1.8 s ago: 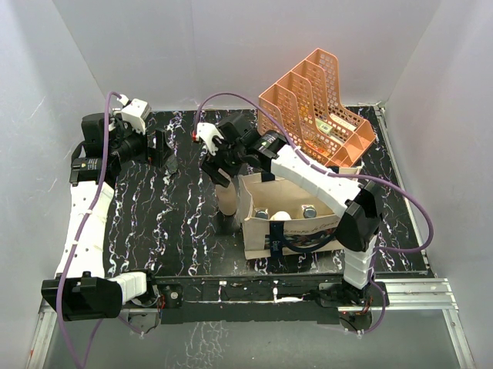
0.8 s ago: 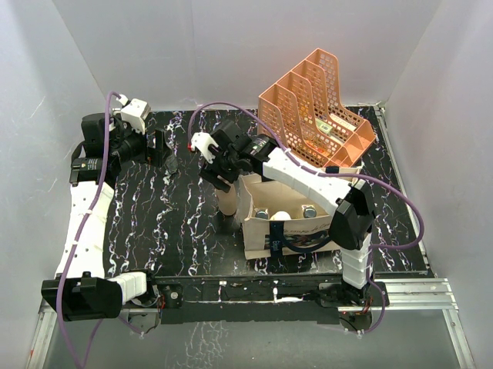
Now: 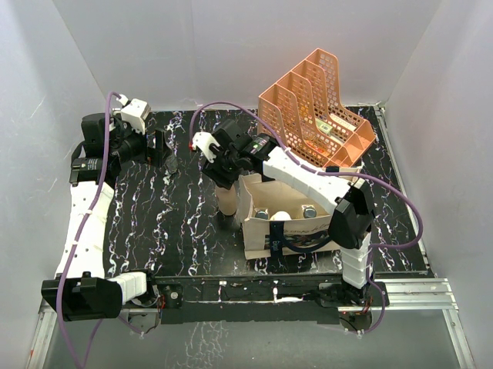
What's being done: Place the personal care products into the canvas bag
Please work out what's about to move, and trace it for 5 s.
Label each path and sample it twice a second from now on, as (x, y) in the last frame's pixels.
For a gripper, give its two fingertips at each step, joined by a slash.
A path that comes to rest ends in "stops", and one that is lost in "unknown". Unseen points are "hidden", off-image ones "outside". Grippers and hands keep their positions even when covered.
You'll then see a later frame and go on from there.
beige pump bottle: (226, 197) (224, 194) (224, 188) (226, 181) (227, 174) (242, 160) (285, 150) (311, 155) (322, 165) (330, 175) (331, 179)
robot's left gripper: (145, 141)/(171, 150) (145, 141)/(171, 150) (146, 142)/(172, 151) (147, 145)/(173, 154) (150, 149)/(175, 158) (158, 150)/(181, 160) (185, 147)/(204, 162) (221, 152)/(226, 180) (248, 177)/(239, 205) (258, 194)/(246, 217) (257, 200)/(246, 220)
robot's right gripper: (219, 184)/(226, 171) (217, 180)/(224, 167) (215, 173)/(221, 159) (212, 159)/(219, 143) (216, 153)/(223, 136) (228, 138)/(237, 121) (280, 111)/(293, 94) (310, 122)/(323, 108) (327, 135)/(341, 122) (329, 142)/(342, 129) (330, 153)/(343, 139)

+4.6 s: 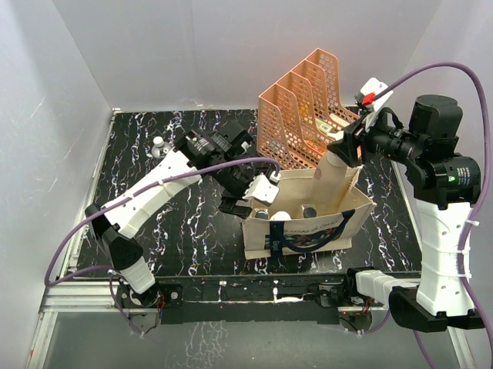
beige pump bottle: (330, 175) (331, 180) (332, 184) (333, 187) (333, 189) (332, 196) (331, 201) (330, 204) (329, 207) (328, 210) (328, 212)
robot's right gripper: (329, 143)/(342, 130) (331, 154)/(343, 141) (330, 158)/(342, 144) (329, 163)/(340, 149) (333, 162)/(344, 148) (329, 174)/(338, 160) (327, 184)/(336, 170) (327, 186)/(336, 173) (326, 194)/(333, 180) (325, 200)/(332, 187) (325, 202)/(332, 189)

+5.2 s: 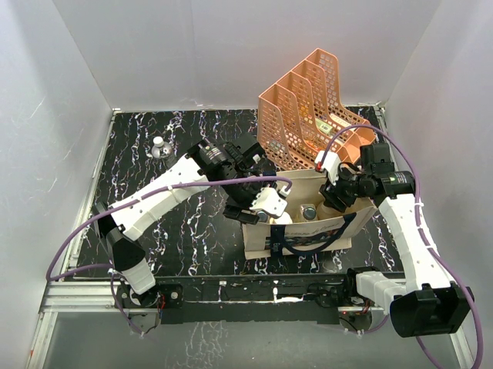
beige pump bottle: (328, 212) (328, 212) (329, 213) (329, 213) (329, 213) (329, 213) (329, 213) (329, 213) (328, 214) (322, 214) (311, 211)
canvas tote bag: (300, 214) (300, 214) (300, 214) (300, 214) (300, 214) (300, 214) (300, 214) (300, 214) (300, 214) (295, 212) (285, 206)
robot's left gripper: (258, 206)/(248, 224) (258, 206)/(247, 225) (258, 205)/(247, 225) (257, 204)/(246, 224) (256, 195)/(246, 220) (242, 172)/(236, 201) (257, 186)/(245, 211) (257, 198)/(250, 211) (245, 204)/(245, 205) (234, 197)/(234, 198) (218, 182)/(217, 183)
robot's right gripper: (325, 202)/(331, 189) (323, 200)/(329, 186) (323, 198)/(329, 185) (322, 201)/(331, 179) (315, 176)/(329, 151) (327, 166)/(348, 145) (344, 177)/(369, 160) (348, 193)/(366, 180) (349, 190)/(351, 188) (339, 190)/(341, 188) (330, 189)/(331, 187)

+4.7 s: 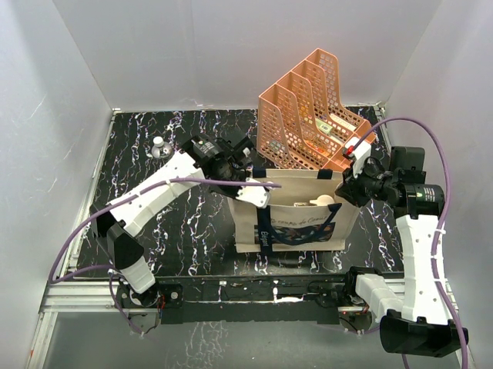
beige pump bottle: (319, 214) (306, 208) (295, 203) stops
canvas tote bag: (293, 210) (280, 204) (269, 200) (269, 198) stops
robot's left gripper: (226, 189)/(225, 190) (214, 181)/(213, 182) (202, 180)/(202, 181) (202, 179)/(201, 184) (204, 163)/(204, 188) (172, 126)/(191, 152) (129, 123)/(159, 130) (147, 141)/(168, 145) (153, 139)/(165, 141) (158, 142)/(165, 144) (154, 142)/(164, 145)
robot's right gripper: (335, 191)/(337, 189) (324, 185)/(326, 184) (308, 181)/(309, 179) (313, 177)/(317, 173) (325, 174)/(335, 165) (323, 163)/(339, 149) (319, 158)/(339, 140) (319, 158)/(340, 140) (319, 160)/(339, 142) stops

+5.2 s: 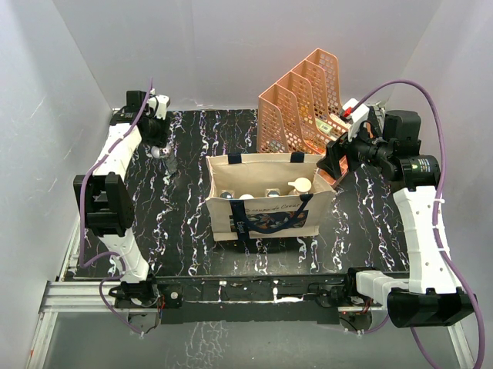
shiny silver bottle: (164, 155) (163, 156) (168, 150) (191, 135) (223, 131) (248, 136) (272, 148) (294, 160) (305, 166) (309, 166) (314, 163)
robot's left gripper: (154, 142)/(164, 145) (155, 144)/(162, 145) (154, 140)/(162, 142) (182, 106)/(190, 110) (220, 101)/(228, 107) (248, 102)/(256, 109) (277, 117)/(284, 124) (307, 136)/(313, 142) (314, 137)/(320, 143) (319, 135)/(325, 141) (325, 131)/(331, 137)
robot's right gripper: (317, 162)/(338, 144) (317, 163)/(337, 145) (317, 164)/(337, 146) (313, 178)/(330, 161) (313, 183)/(329, 168) (322, 176)/(335, 167) (331, 171)/(338, 167) (329, 175)/(333, 172) stops

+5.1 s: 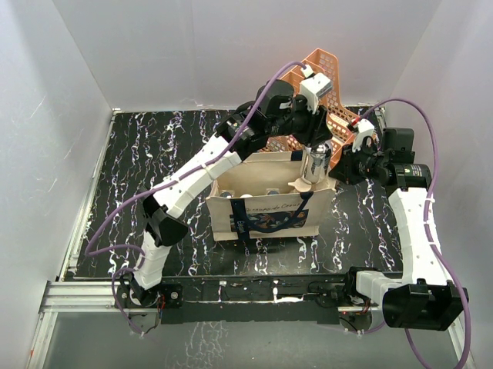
shiny silver bottle: (316, 161) (313, 165) (312, 167) (311, 167) (312, 168) (315, 169) (318, 169) stops
robot's left gripper: (326, 129)/(333, 135) (329, 130)/(335, 135) (329, 133)/(334, 138) (325, 132)/(331, 137) (325, 134)/(332, 138) (326, 134)/(332, 137) (324, 136)/(330, 139) (321, 139)/(326, 144) (319, 141)/(323, 148) (318, 143)/(321, 150) (319, 147)/(322, 155)
robot's right gripper: (330, 172)/(332, 172) (331, 170)/(333, 169) (332, 168)/(334, 167) (318, 165)/(336, 152) (305, 161)/(325, 142) (307, 157)/(327, 141) (310, 159)/(330, 144) (308, 163)/(326, 147) (308, 163)/(326, 147) (309, 165)/(328, 148) (312, 171)/(330, 154)

